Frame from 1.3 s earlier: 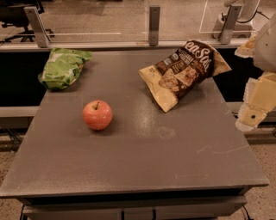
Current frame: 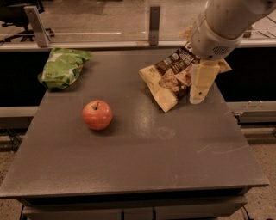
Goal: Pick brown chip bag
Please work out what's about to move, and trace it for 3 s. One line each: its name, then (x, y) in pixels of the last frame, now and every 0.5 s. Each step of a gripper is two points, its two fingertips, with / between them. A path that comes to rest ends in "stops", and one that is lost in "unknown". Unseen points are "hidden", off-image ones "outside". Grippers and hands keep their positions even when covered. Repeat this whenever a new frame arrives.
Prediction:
brown chip bag: (183, 73) (183, 73) (183, 73) (183, 74) (184, 75) (191, 60) (196, 42)
robot gripper: (195, 101)/(181, 35) (190, 98)/(168, 42) (185, 95)/(156, 48) (181, 96)/(158, 60) (178, 97)/(160, 72) (177, 78)/(168, 62) (182, 61)/(172, 44)

